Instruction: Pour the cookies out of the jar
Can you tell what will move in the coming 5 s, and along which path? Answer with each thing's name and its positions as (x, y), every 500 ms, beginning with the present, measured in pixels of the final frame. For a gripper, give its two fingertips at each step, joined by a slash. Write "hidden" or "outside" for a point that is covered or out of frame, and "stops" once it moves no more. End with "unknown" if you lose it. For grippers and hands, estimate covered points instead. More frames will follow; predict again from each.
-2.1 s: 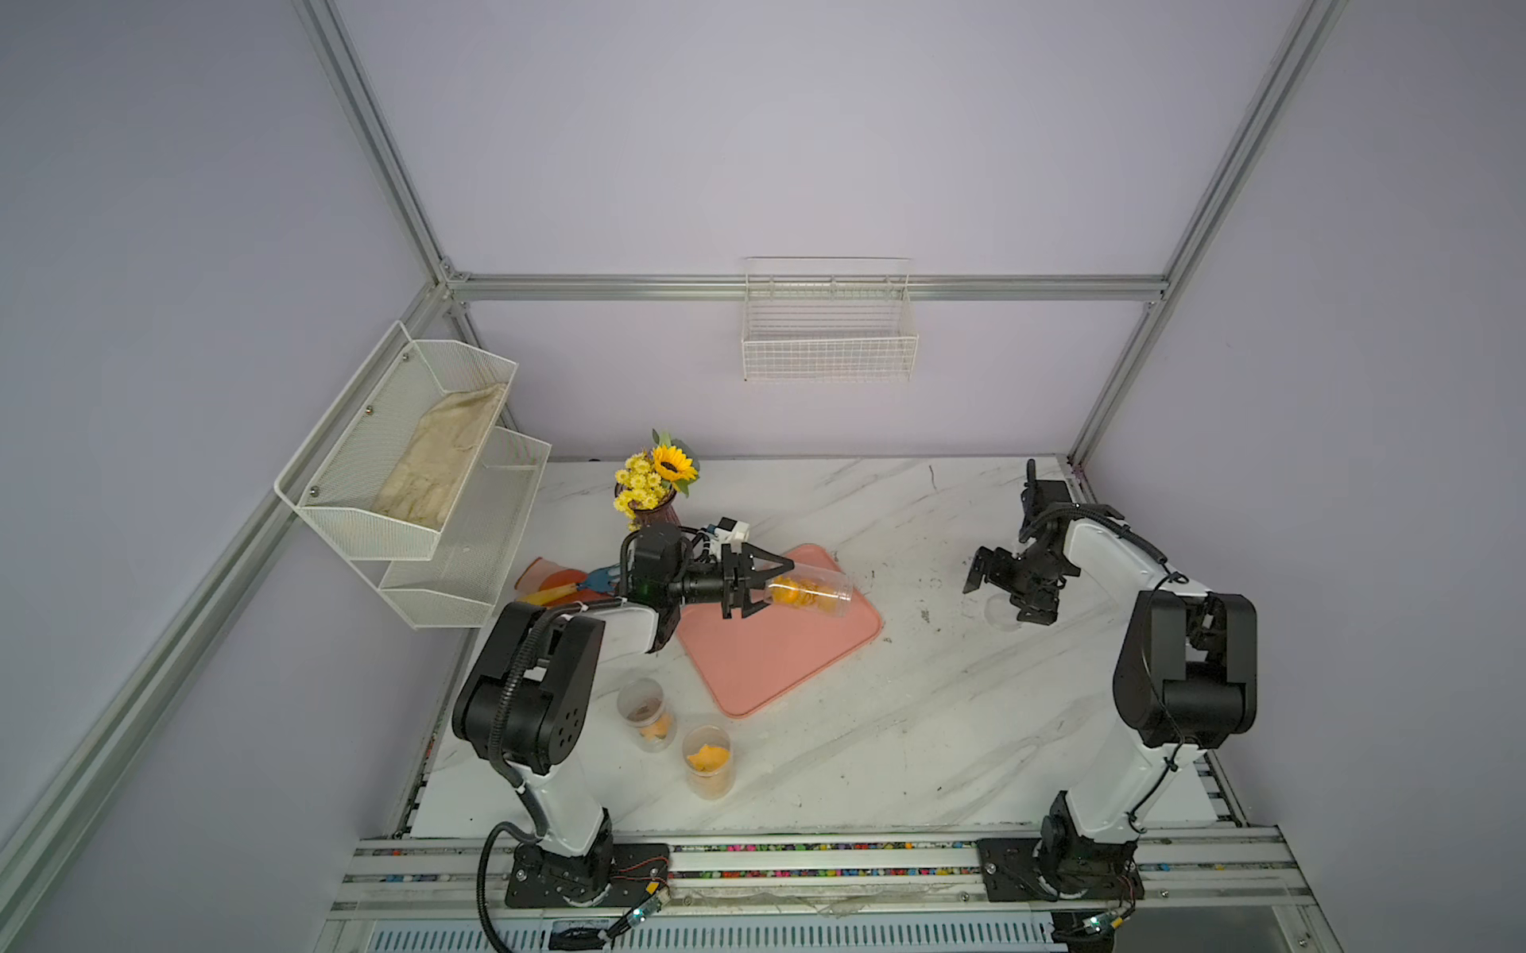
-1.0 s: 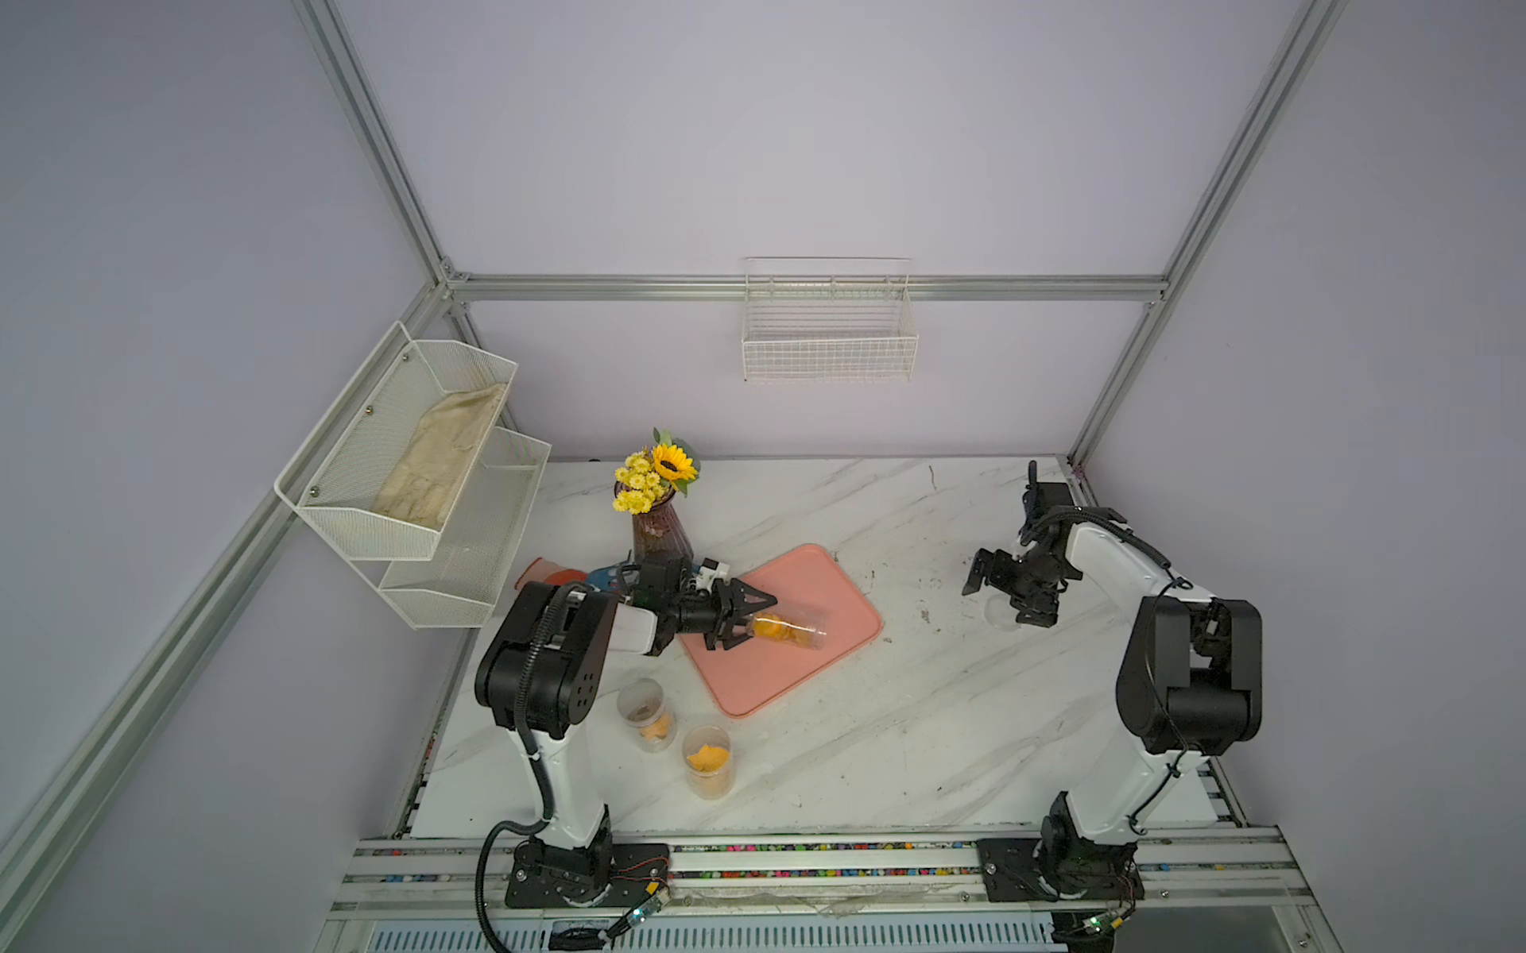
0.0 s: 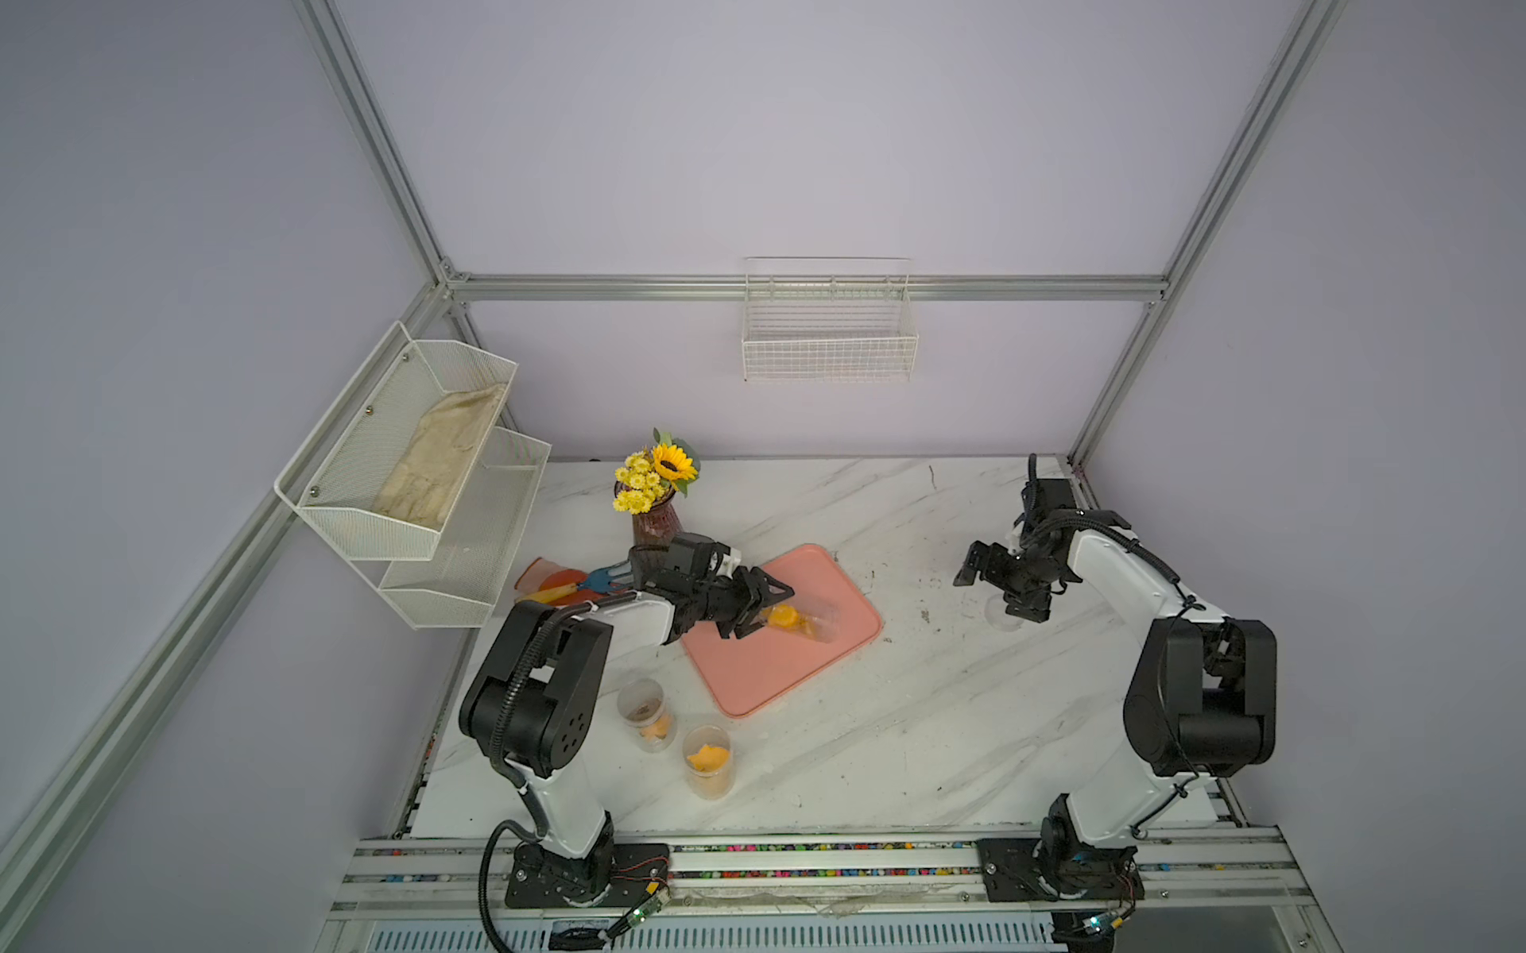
clear plastic cookie jar: (794, 617) (804, 610) (808, 598) (810, 602) (807, 599) (810, 594) (805, 585) (807, 551) (806, 505) (806, 478) (806, 474)
batch of orange cookies: (789, 619) (818, 622) stops
robot's left gripper: (774, 615)/(791, 593) (777, 606)/(799, 588) (786, 590)/(810, 575) (788, 600)/(815, 588) (787, 593)/(817, 586) (784, 586)/(814, 580) (779, 572)/(810, 565) (783, 556)/(810, 543) (780, 490)/(788, 467) (784, 479)/(787, 454) (786, 473)/(786, 448)
robot's right gripper: (955, 582)/(1005, 609) (949, 578)/(999, 606) (940, 577)/(989, 605) (932, 577)/(981, 603) (930, 577)/(979, 603) (928, 577)/(978, 602) (928, 578)/(978, 602) (919, 539)/(963, 565) (897, 451)/(910, 490) (842, 454)/(849, 492) (819, 450)/(818, 485)

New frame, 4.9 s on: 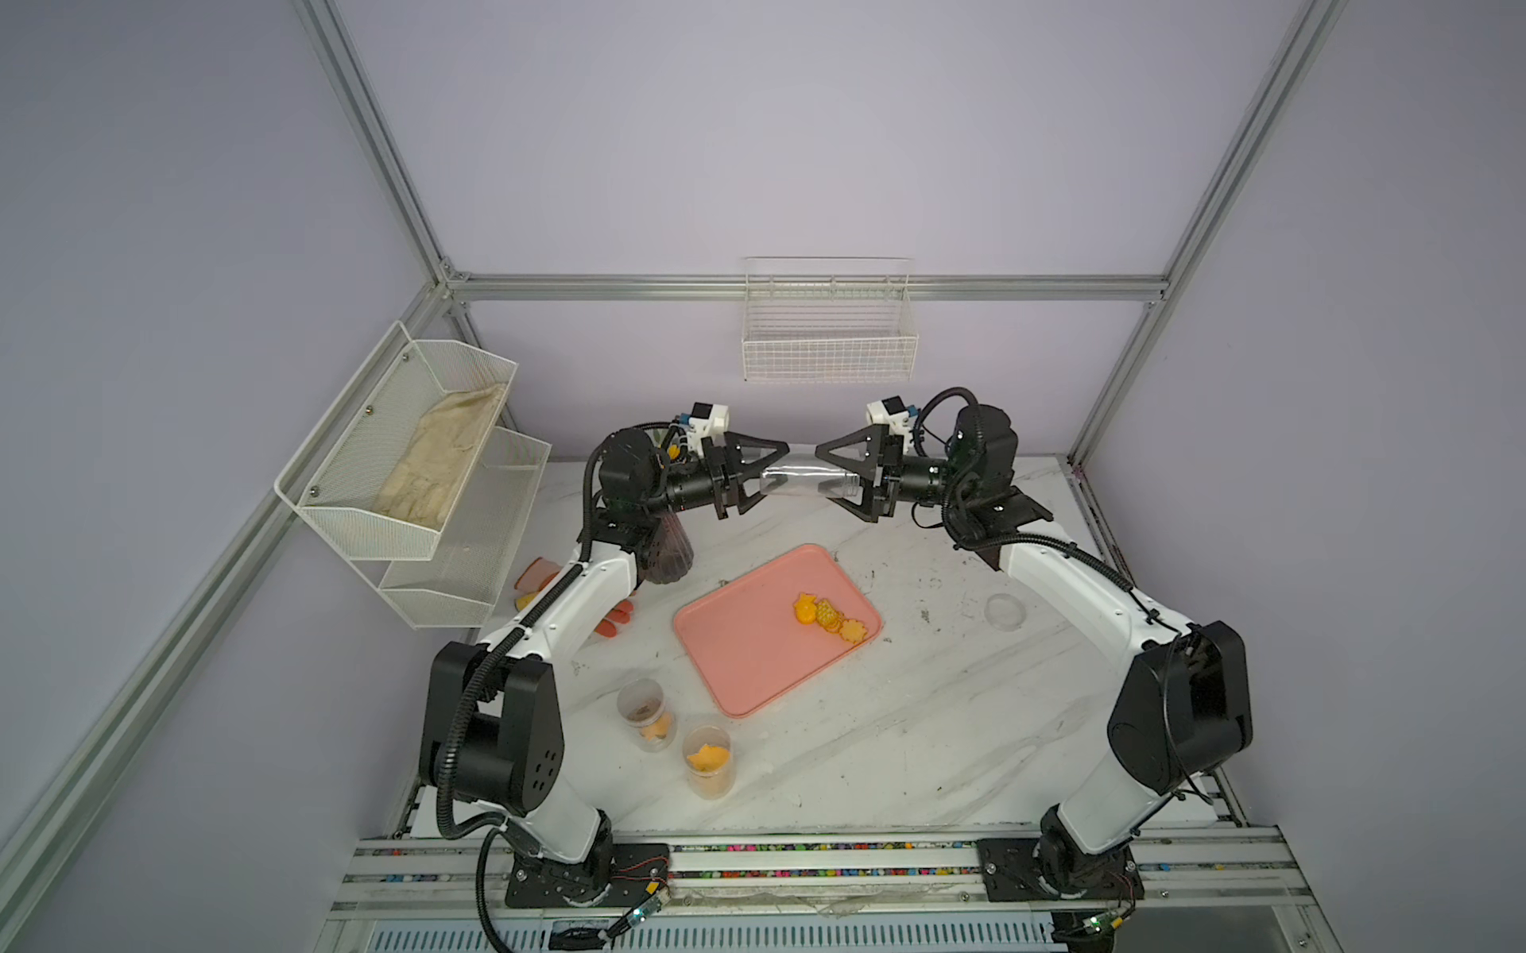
clear plastic cookie jar: (806, 474) (807, 474) (808, 475) (834, 487) (896, 527) (945, 573) (933, 587) (906, 587) stops
robot's left gripper: (785, 473)/(786, 449) (786, 473)/(787, 449) (785, 476)/(785, 449) (766, 483)/(767, 440) (738, 521)/(754, 480) (730, 538)/(752, 500) (728, 539)/(752, 501) (727, 539)/(751, 501) (723, 534)/(747, 498) (701, 533)/(734, 503) (687, 573)/(722, 540)
robot's right gripper: (818, 452)/(819, 488) (818, 454)/(816, 485) (815, 458)/(814, 486) (822, 464)/(821, 492) (906, 501)/(911, 532) (939, 560)/(965, 584) (917, 571)/(952, 578) (883, 581)/(930, 580) (881, 556)/(937, 556) (917, 471)/(962, 498) (885, 501)/(919, 534)

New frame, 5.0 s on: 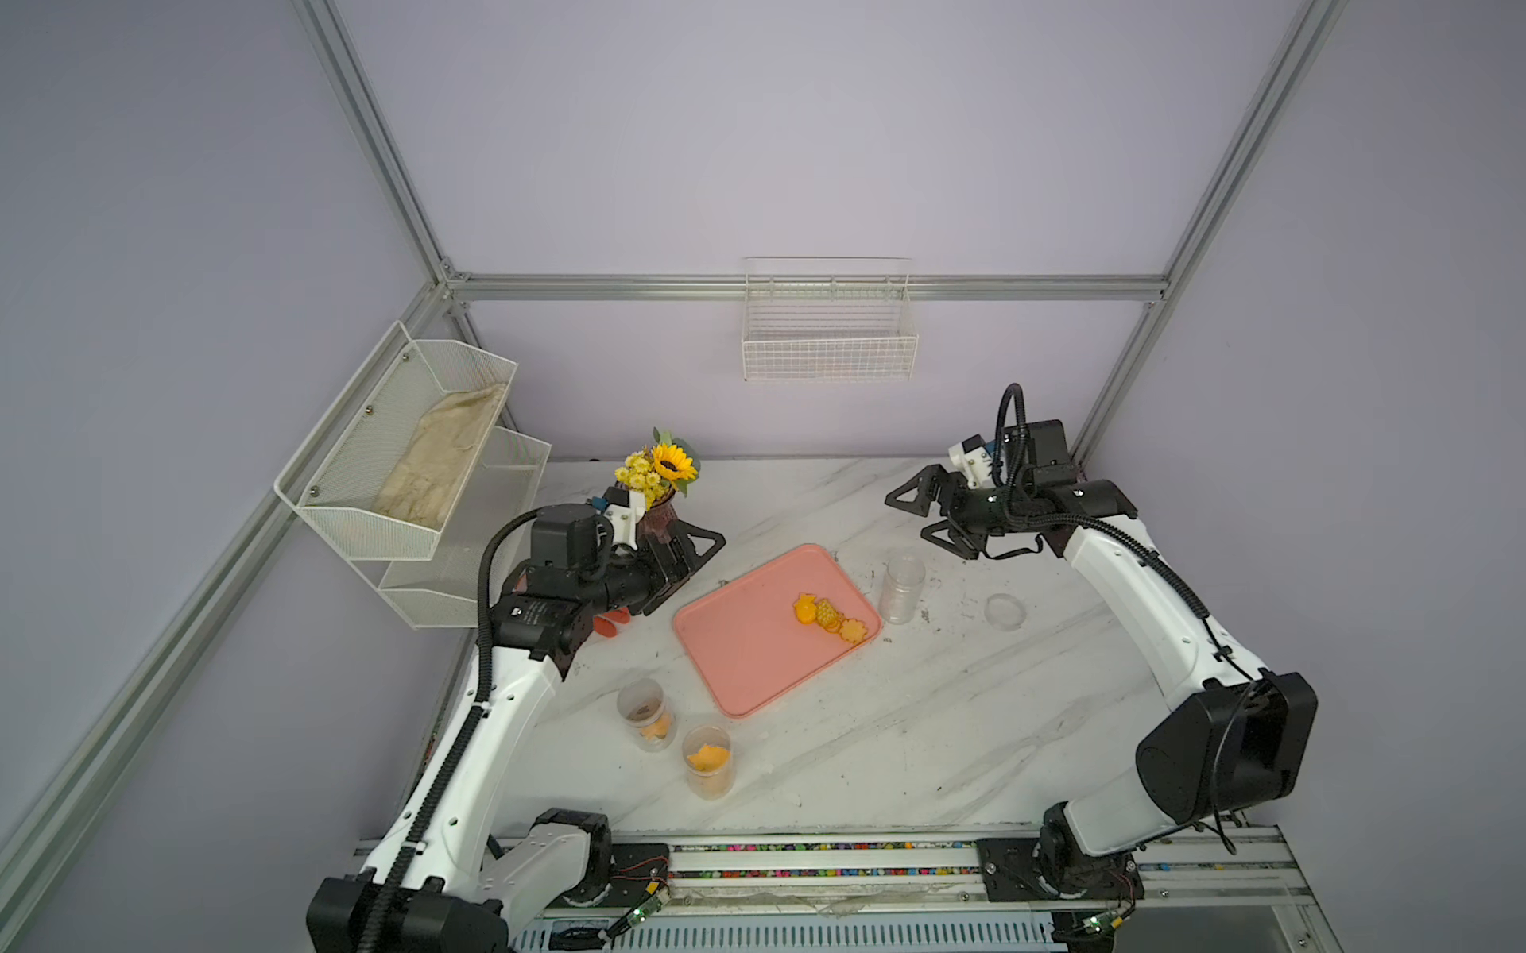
clear plastic cookie jar: (708, 760) (708, 760) (708, 760) (708, 760) (708, 760) (708, 760) (710, 760) (712, 759) (715, 758) (732, 743) (771, 699)
batch of orange cookies: (708, 762) (708, 762) (708, 762) (708, 762) (708, 762) (708, 762) (710, 763) (714, 764) (717, 765) (735, 752) (771, 709)
robot's left gripper: (687, 573)/(722, 540) (666, 622)/(700, 580) (643, 670)/(682, 626) (601, 706)/(647, 656) (561, 723)/(611, 669) (550, 736)/(601, 681) (547, 745)/(601, 690) (547, 752)/(602, 699) (545, 752)/(602, 701) (545, 750)/(601, 700) (568, 723)/(621, 676)
robot's right gripper: (885, 501)/(919, 534) (830, 579)/(867, 601) (764, 679)/(814, 675) (703, 766)/(760, 734) (680, 791)/(738, 743) (680, 792)/(737, 741) (693, 782)/(739, 742) (695, 779)/(741, 740) (697, 774)/(738, 740) (701, 767)/(738, 739) (759, 706)/(799, 688)

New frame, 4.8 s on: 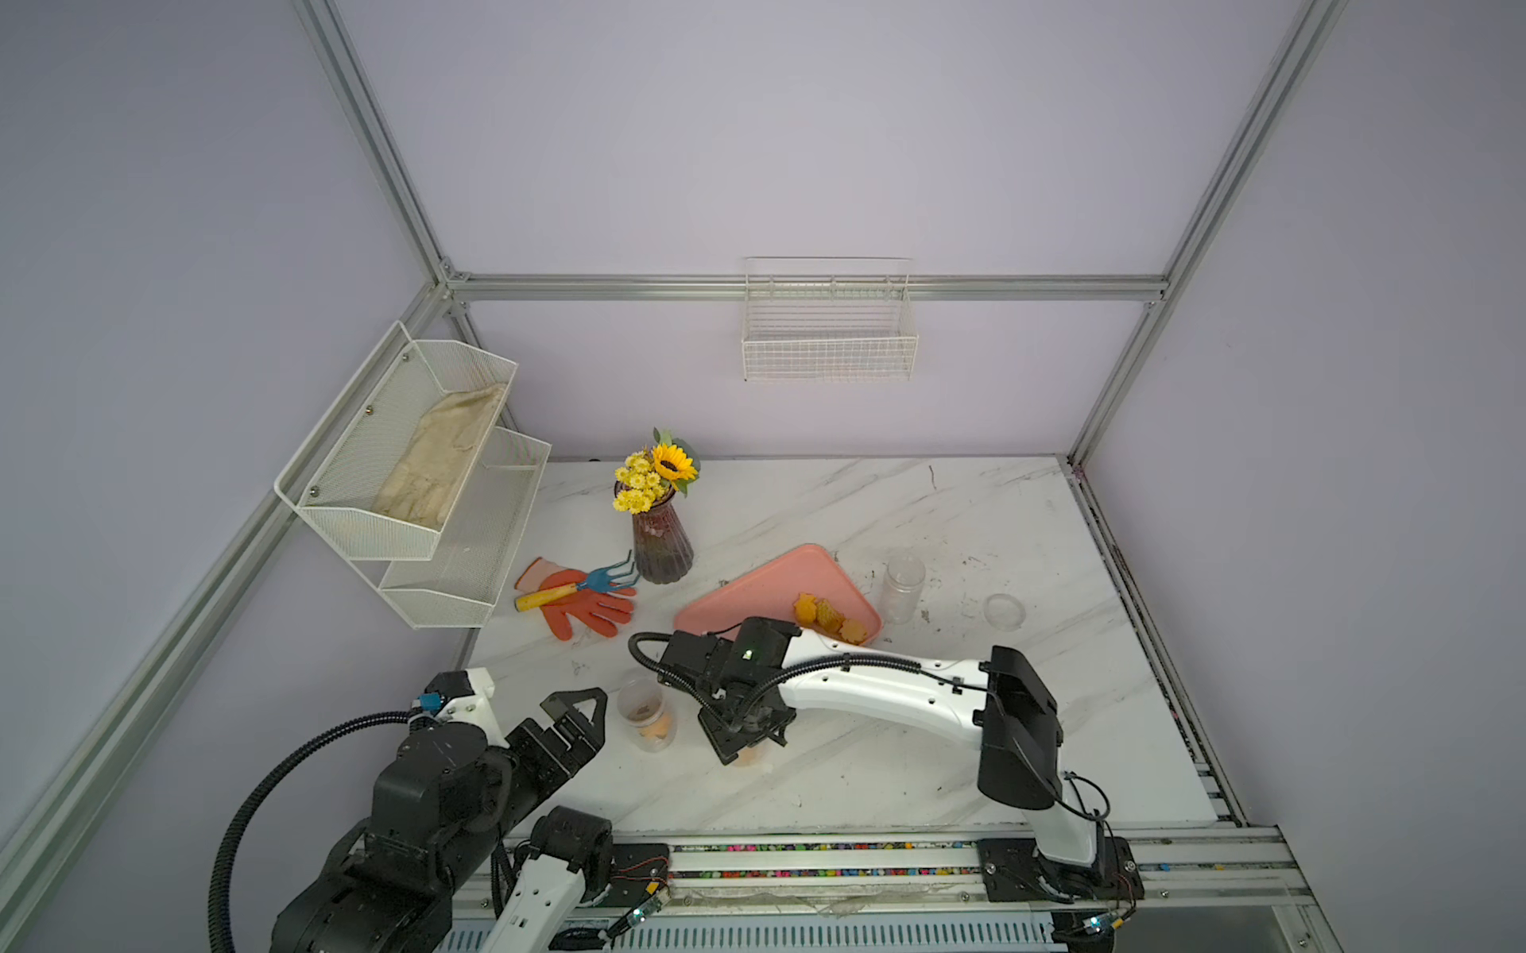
clear plastic cookie jar: (744, 734) (801, 660) (818, 605) (817, 556) (812, 533) (803, 547) (797, 572) stops
clear round jar lid: hidden hidden (841, 594) (852, 550) (855, 535) (846, 546) (844, 568) stops
batch of orange cookies: (746, 743) (799, 669) (810, 612) (807, 558) (801, 533) (798, 547) (794, 575) stops
robot's left gripper: (551, 740)/(605, 692) (633, 692)/(674, 644) (710, 640)/(733, 596) (768, 605)/(780, 567) (791, 601)/(794, 570) (799, 602)/(802, 566) (796, 593)/(795, 556) stops
robot's right gripper: (726, 742)/(765, 719) (788, 662)/(828, 655) (819, 589)/(848, 602) (822, 544)/(837, 569) (820, 518)/(824, 547) (810, 532)/(812, 560) (802, 557)/(806, 583) stops

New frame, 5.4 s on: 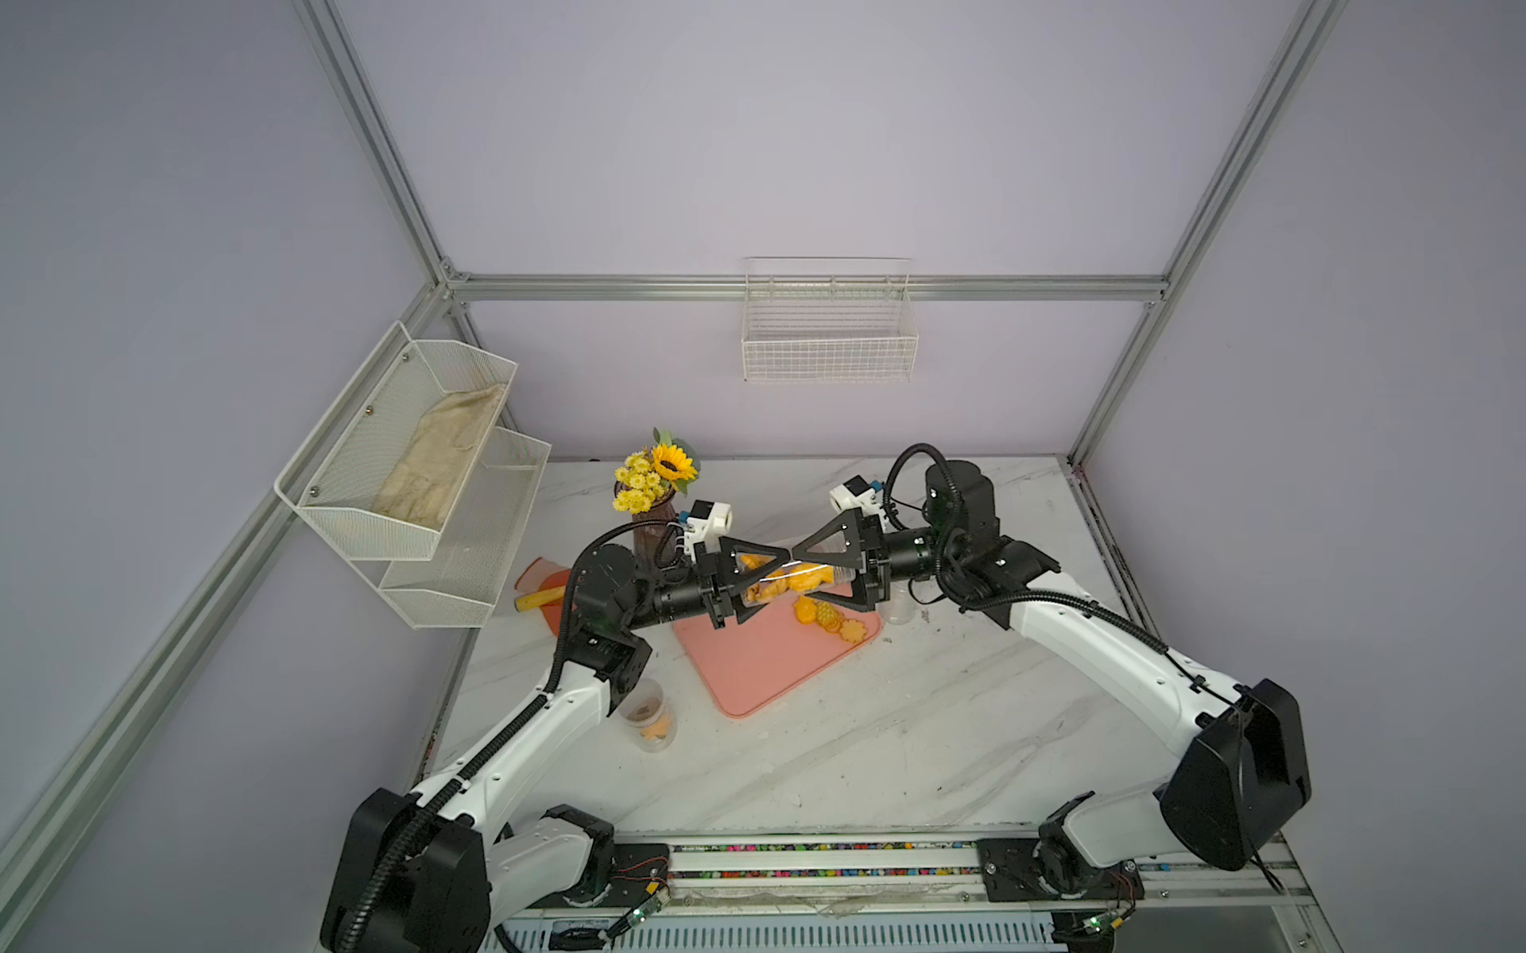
clear plastic cookie jar: (789, 577) (785, 574) (782, 574) (780, 576) (776, 577) (767, 577) (755, 578) (753, 587) (750, 597) (744, 616) (737, 626)
clear round jar lid: (839, 567) (837, 565) (835, 565) (833, 566) (833, 567) (837, 572) (853, 604) (872, 658) (887, 700) stops
batch of orange cookies: (785, 579) (777, 577) (775, 577) (771, 578) (767, 579) (763, 579) (751, 583) (748, 593) (745, 604) (739, 624) (732, 633)
robot's left gripper: (789, 580)/(787, 556) (782, 578)/(779, 555) (778, 580)/(776, 557) (774, 581)/(772, 558) (771, 584)/(769, 560) (766, 583)/(764, 559) (754, 586)/(751, 562) (751, 593)/(750, 568) (747, 607)/(747, 583) (740, 626)/(744, 603) (738, 637)/(743, 614)
robot's right gripper: (795, 553)/(805, 590) (804, 540)/(813, 579) (812, 537)/(819, 575) (815, 542)/(821, 575) (818, 548)/(823, 576) (827, 543)/(832, 570) (838, 600)/(854, 621) (874, 698)/(910, 708) (875, 701)/(917, 708) (872, 665)/(915, 671) (867, 648)/(909, 655)

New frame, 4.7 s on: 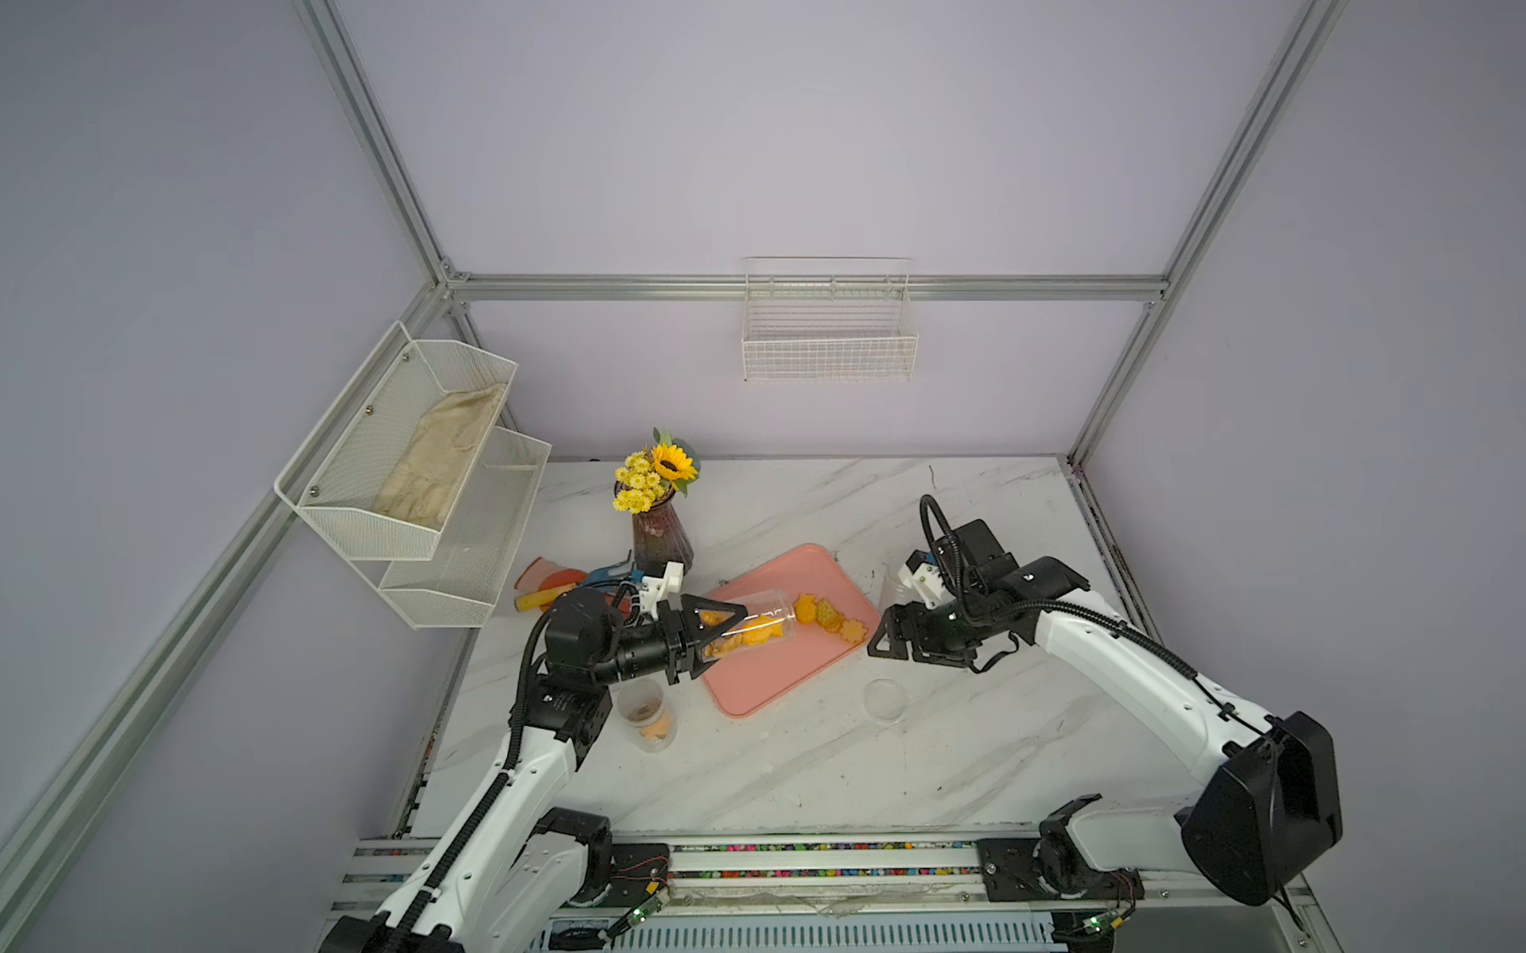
clear plastic cookie jar: (741, 624) (734, 627) (721, 629) stops
batch of orange cookies: (737, 631) (730, 634) (733, 635) (737, 636) (736, 638) (735, 639) (734, 641) (734, 643) (747, 643) (764, 643) (765, 643)
robot's left gripper: (739, 635)/(744, 612) (731, 635)/(736, 612) (705, 629)/(711, 607) (703, 642)/(711, 618) (690, 645)/(706, 622) (692, 648)/(710, 626) (695, 646)/(715, 624) (696, 643)/(718, 624) stops

